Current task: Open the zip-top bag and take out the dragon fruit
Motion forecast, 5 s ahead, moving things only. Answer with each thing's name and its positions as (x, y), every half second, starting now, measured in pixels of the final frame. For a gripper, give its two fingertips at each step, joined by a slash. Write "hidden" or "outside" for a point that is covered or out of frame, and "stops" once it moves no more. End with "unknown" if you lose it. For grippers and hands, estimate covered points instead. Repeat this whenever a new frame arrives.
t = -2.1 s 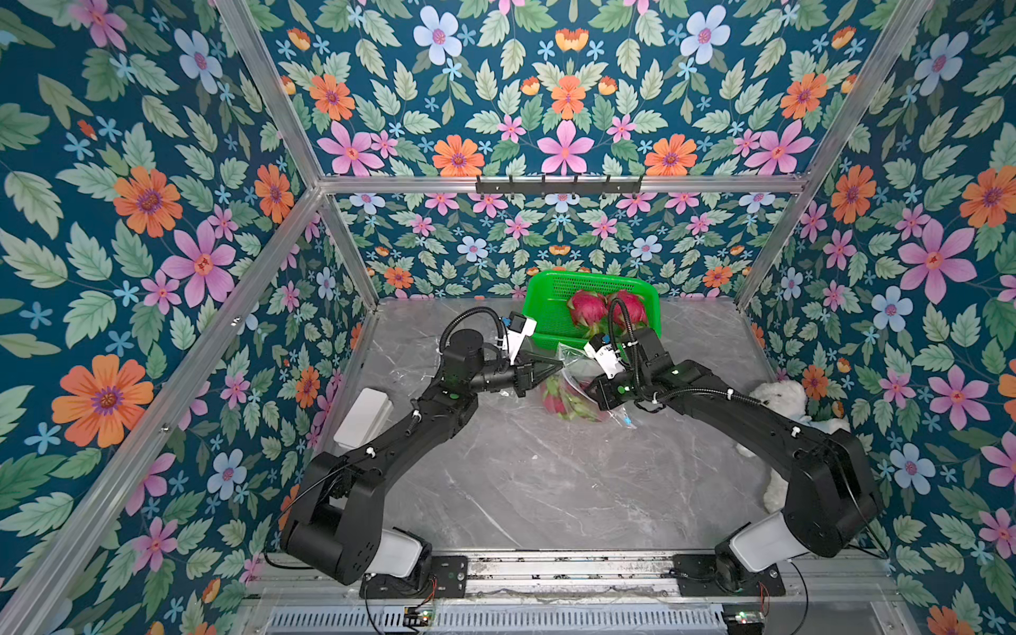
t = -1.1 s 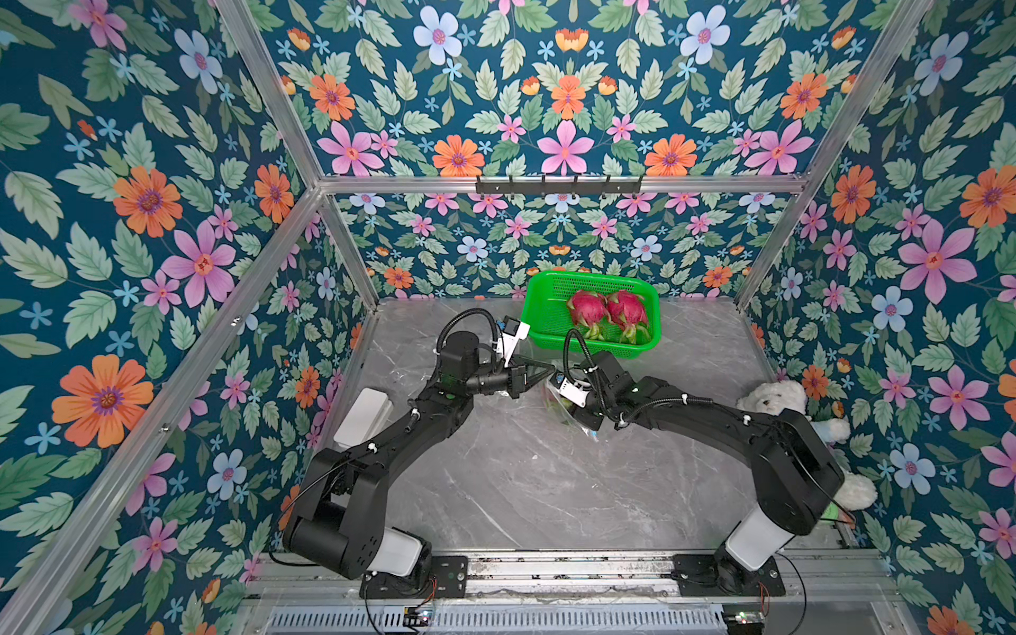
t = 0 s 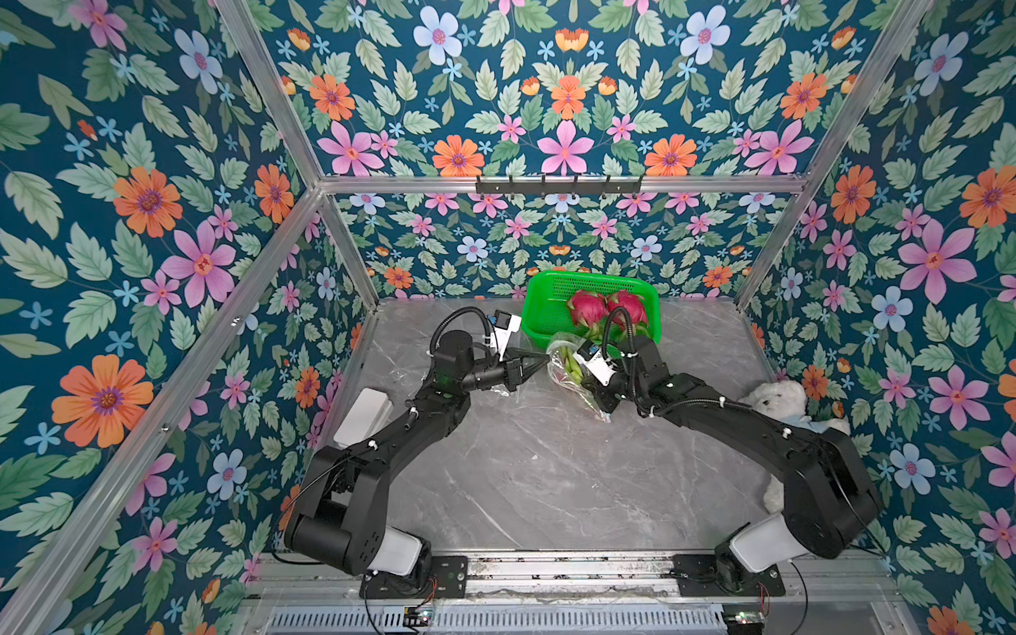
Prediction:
clear zip-top bag: (578, 378) (581, 387) (578, 392) (577, 397) (576, 402) (575, 406) (580, 411) (583, 418) (585, 416) (584, 412) (583, 408)
pink dragon fruit: (584, 386) (591, 414) (587, 416) (586, 420) (584, 423) (583, 427) (592, 434) (598, 439) stops
pink dragon fruit: hidden (568, 395) (564, 398) hidden hidden hidden hidden hidden hidden hidden (594, 405)
robot's left gripper: (550, 359)/(550, 359) (549, 355)/(549, 355) (553, 356)/(553, 356) (565, 353)/(565, 353) (563, 348)/(563, 348) (561, 349)/(561, 349) (533, 383)/(539, 384) (541, 410)/(542, 409) (545, 394)/(545, 394) (549, 389)/(555, 388) (554, 393)/(555, 393)
robot's right gripper: (582, 385)/(583, 384) (588, 391)/(589, 390) (578, 390)/(583, 386) (561, 399)/(572, 390) (560, 397)/(564, 393) (549, 394)/(559, 388) (561, 410)/(578, 400) (571, 424)/(583, 417) (589, 401)/(589, 401) (579, 394)/(592, 388) (580, 391)/(580, 391)

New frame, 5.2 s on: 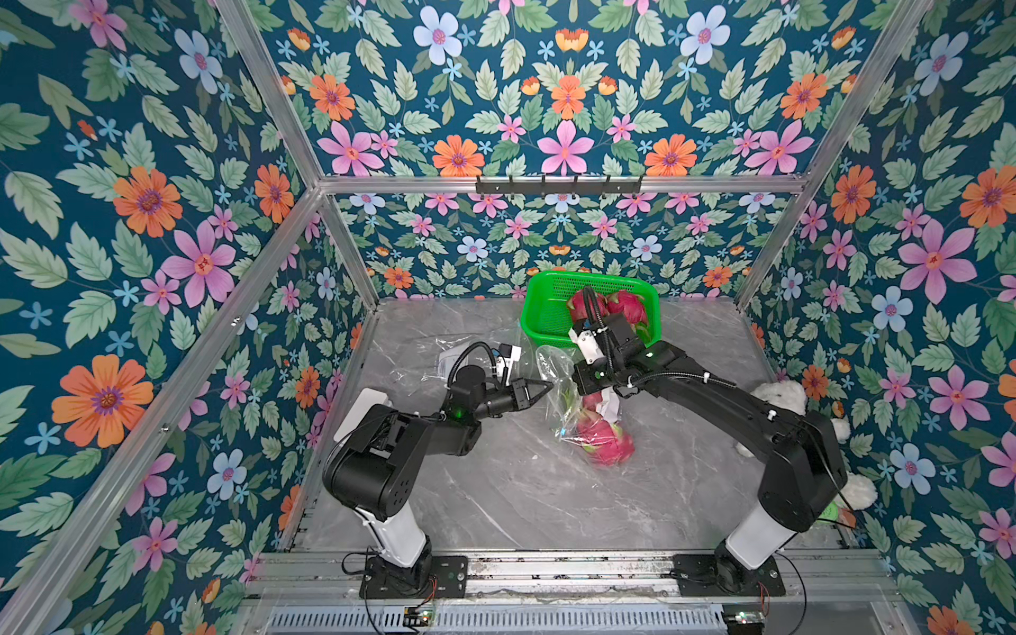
clear zip-top bag: (583, 406) (564, 394) (556, 388) (565, 392) (568, 396) (567, 405) (565, 418) (570, 429) (570, 440) (576, 428) (589, 411)
pink dragon fruit: (600, 437) (548, 419) (525, 410) (542, 413) (549, 415) (550, 423) (551, 435) (549, 448) (554, 456) (565, 445) (578, 429)
pink dragon fruit: (594, 405) hidden hidden hidden hidden hidden (556, 410) (557, 414) (562, 421) (570, 409) (579, 389)
robot's left gripper: (551, 385)/(551, 385) (535, 352)/(535, 352) (555, 357)/(555, 357) (570, 354)/(570, 354) (575, 357)/(575, 357) (579, 357)/(580, 358) (539, 387)/(542, 387) (543, 420)/(545, 420) (554, 423)/(555, 423) (554, 417)/(555, 416) (545, 383)/(554, 381)
robot's right gripper: (574, 379)/(575, 379) (593, 356)/(594, 356) (620, 388)/(622, 389) (614, 370)/(616, 370) (586, 378)/(589, 378) (569, 387)/(580, 390) (566, 401)/(581, 407) (576, 414)/(594, 423) (561, 430)/(575, 441) (571, 427)/(572, 427) (590, 406)/(592, 405)

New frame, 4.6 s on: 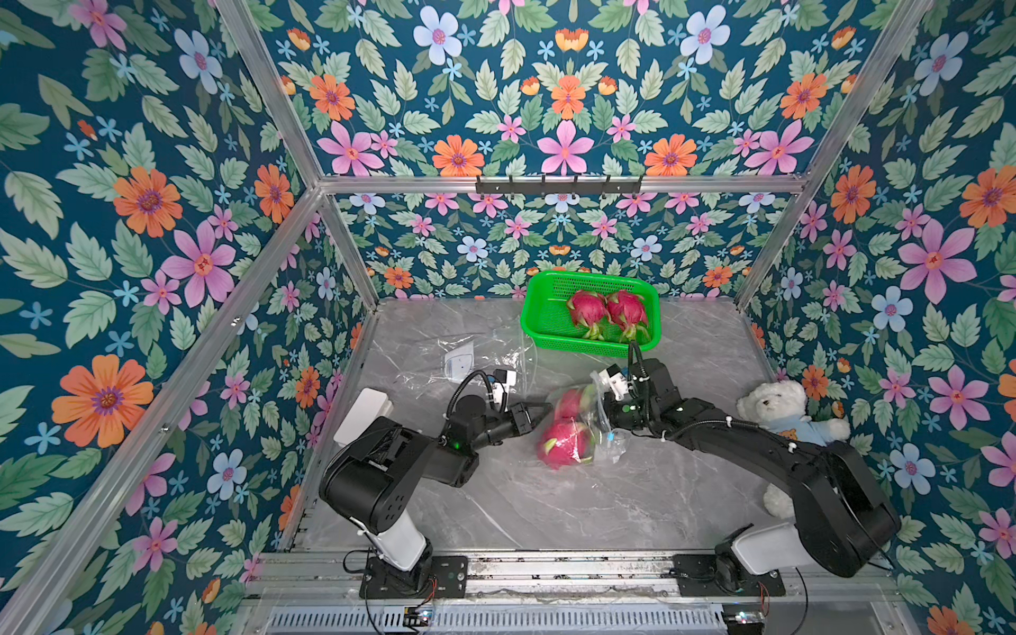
clear zip-top bag: (578, 425) (592, 408) (589, 403) (591, 410) (600, 406) (600, 403) (605, 411) (605, 416) (605, 420) stops
pink dragon fruit: (567, 443) (581, 425) (579, 424) (590, 428) (616, 416) (633, 405) (654, 398) (669, 374) (684, 350) (656, 323) (625, 321)
pink dragon fruit: (571, 406) (581, 384) (587, 379) (582, 392) (579, 398) (579, 402) (579, 406) stops
robot's left gripper: (546, 408)/(550, 407) (547, 383)/(555, 380) (562, 387)/(563, 386) (550, 393)/(550, 393) stops
robot's right gripper: (576, 419)/(578, 421) (592, 408)/(594, 407) (590, 407)/(593, 406) (596, 411)/(598, 411) (631, 403)/(634, 404) (651, 391)/(654, 393) (672, 388)/(675, 390) (694, 387)/(698, 389) (716, 353)/(720, 355) (669, 308)/(673, 309) (640, 310)/(643, 311)

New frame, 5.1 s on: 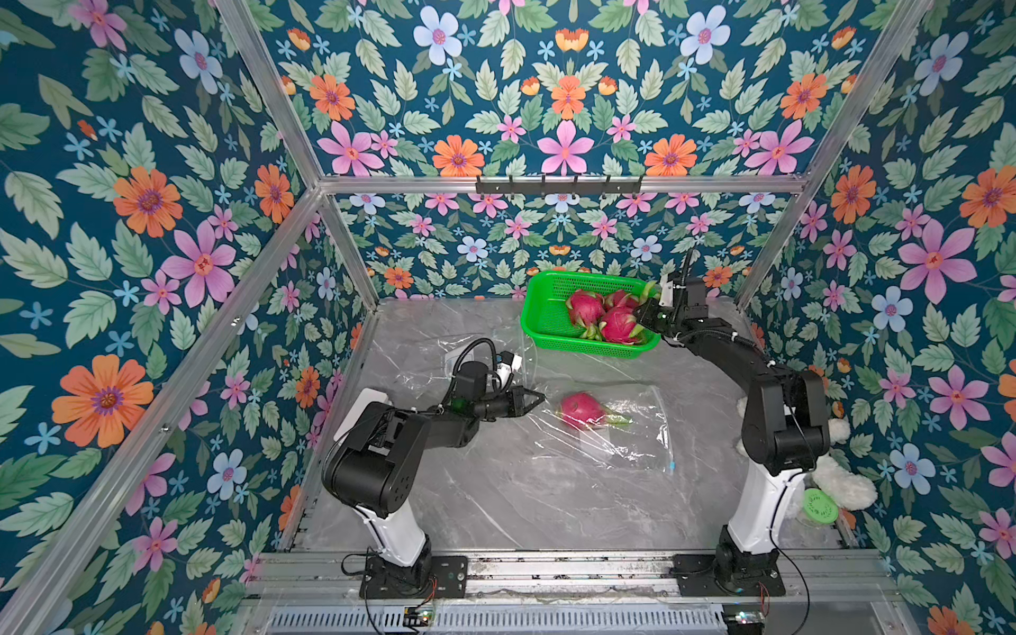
clear zip-top bag: (603, 427) (603, 427) (603, 425) (602, 423) (596, 422) (593, 427) (591, 431) (590, 434) (588, 437) stops
robot's left gripper: (544, 398)/(544, 398) (543, 397)/(543, 397) (541, 397)/(541, 397) (540, 397)/(540, 397) (539, 400)/(539, 400) (538, 403)/(540, 402) (515, 383)/(533, 384) (552, 407)/(567, 407) (557, 416)/(567, 415) stops
robot's right gripper: (636, 310)/(639, 312) (643, 302)/(656, 310) (671, 346)/(678, 350) (668, 412)/(669, 413) (623, 405)/(623, 406) (613, 410)/(618, 416) (614, 412)/(621, 420) (607, 418)/(616, 430) (598, 422)/(606, 432) (593, 430)/(601, 442) (593, 438)/(604, 446)

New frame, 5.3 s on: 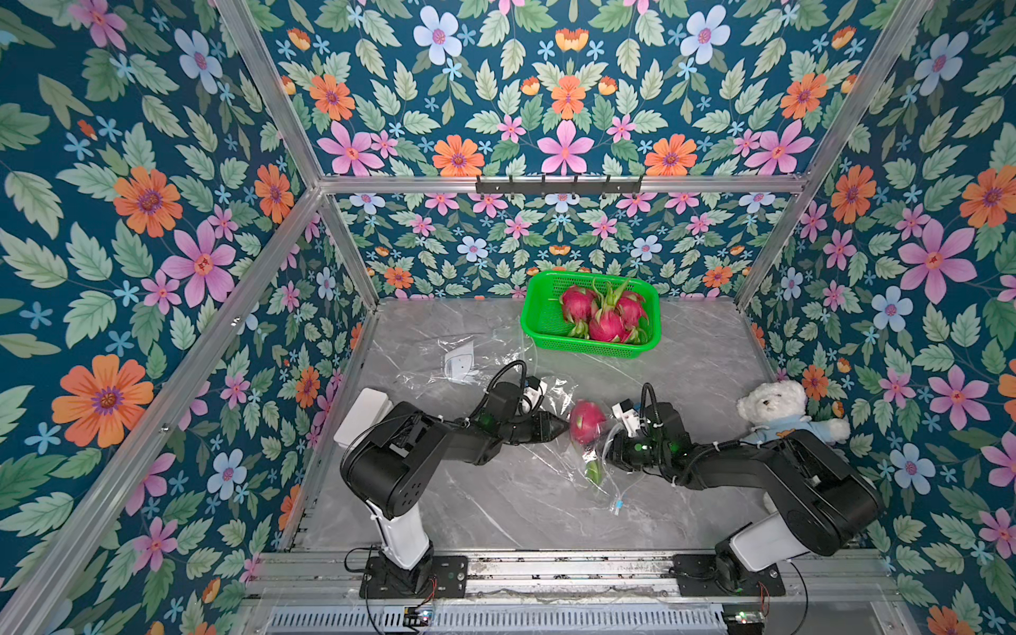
clear zip-top bag: (579, 443) (586, 436) (593, 428) (594, 421) (586, 414) (556, 390) (545, 384) (557, 398) (569, 413) (579, 425) (579, 425)
pink dragon fruit: (587, 427) (597, 422) (607, 417) (613, 414) (615, 414) (614, 418) (615, 407) (603, 374) (581, 334) (563, 301) (561, 299)
robot's left gripper: (562, 429)/(569, 428) (566, 432)/(573, 430) (543, 400)/(557, 398) (536, 401)/(558, 399) (553, 399)/(553, 399) (495, 367)/(495, 367) (478, 371)/(478, 371) (512, 411)/(515, 411) (482, 392)/(513, 389) (475, 400)/(505, 395) (471, 399)/(502, 395)
robot's right gripper: (585, 448)/(596, 454) (584, 441)/(587, 443) (601, 432)/(603, 433) (614, 442)/(616, 442) (615, 440)/(616, 441) (612, 445)/(614, 446) (613, 438)/(615, 439) (609, 389)/(611, 390) (579, 328)/(581, 329) (557, 321)/(559, 322) (558, 316)/(565, 321)

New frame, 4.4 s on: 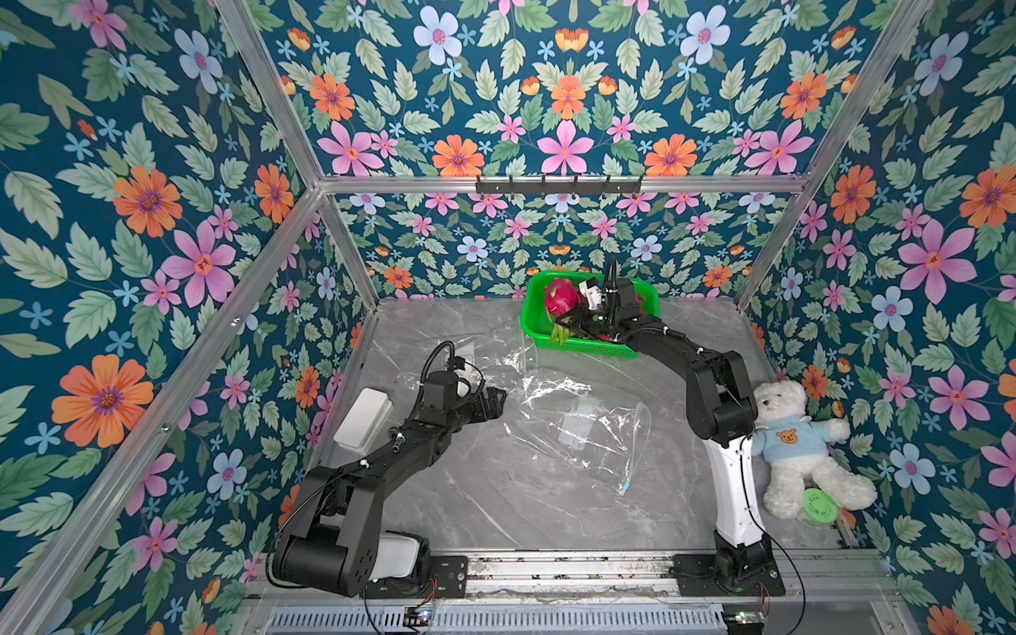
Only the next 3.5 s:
pink dragon fruit: (564, 302) (561, 299) (557, 314) (554, 324) stops
robot's left gripper: (476, 400)/(506, 395) (471, 399)/(503, 394) (470, 398)/(501, 393) (461, 394)/(494, 389) (406, 398)/(442, 385) (388, 402)/(426, 391) (400, 392)/(438, 386) (404, 387)/(442, 383)
robot's right gripper: (559, 319)/(560, 320) (556, 318)/(562, 323) (563, 307)/(573, 313) (585, 313)/(595, 318) (673, 366)/(689, 372) (699, 409)/(722, 416) (686, 396)/(707, 400) (675, 388)/(711, 392)

